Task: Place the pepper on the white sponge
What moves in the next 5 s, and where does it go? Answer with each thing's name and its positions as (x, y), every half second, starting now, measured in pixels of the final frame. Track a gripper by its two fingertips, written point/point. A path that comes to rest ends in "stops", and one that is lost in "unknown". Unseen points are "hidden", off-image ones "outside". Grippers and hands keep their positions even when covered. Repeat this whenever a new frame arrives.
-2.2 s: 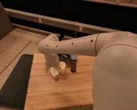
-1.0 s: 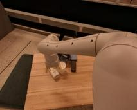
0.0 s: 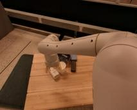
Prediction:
robot's right gripper: (46, 72)/(59, 70) (44, 65)/(57, 62) (41, 57)/(53, 53) (42, 56)/(54, 51) (36, 58)/(47, 53) (36, 58)/(46, 53) (37, 56)/(46, 51) (37, 57)/(45, 52) (39, 58)/(46, 53) (39, 59)/(47, 53) (39, 60)/(46, 54)

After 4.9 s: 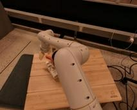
red chili pepper: (49, 58) (49, 58) (49, 58) (49, 58) (49, 58) (50, 59) (50, 59) (50, 59) (50, 59) (49, 56) (47, 50)
black bowl: (61, 57) (61, 57) (61, 57) (61, 57) (61, 57) (62, 57) (63, 57) stops
robot's right gripper: (39, 60)/(46, 54) (40, 62)/(46, 56) (39, 61)/(45, 55) (40, 60)/(46, 53) (40, 61)/(46, 54) (45, 60)/(51, 54) (46, 62)/(51, 55) (47, 62)/(51, 56) (49, 59)/(49, 58) (49, 53)/(49, 53) (47, 49)/(47, 48)

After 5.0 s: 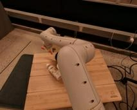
red chili pepper: (47, 50) (58, 53) (65, 57) (68, 53) (74, 51) (80, 50) (77, 51) (76, 52) (75, 53) (75, 54) (74, 54)
robot's right gripper: (47, 49)/(47, 48) (58, 53)/(58, 53) (63, 56)/(64, 55) (64, 52)/(65, 52) (75, 49)/(75, 48) (79, 49)/(79, 49) (75, 51)/(76, 50) (75, 51)/(76, 51) (73, 53)/(77, 51) (70, 55)/(78, 51) (69, 56)/(77, 51)

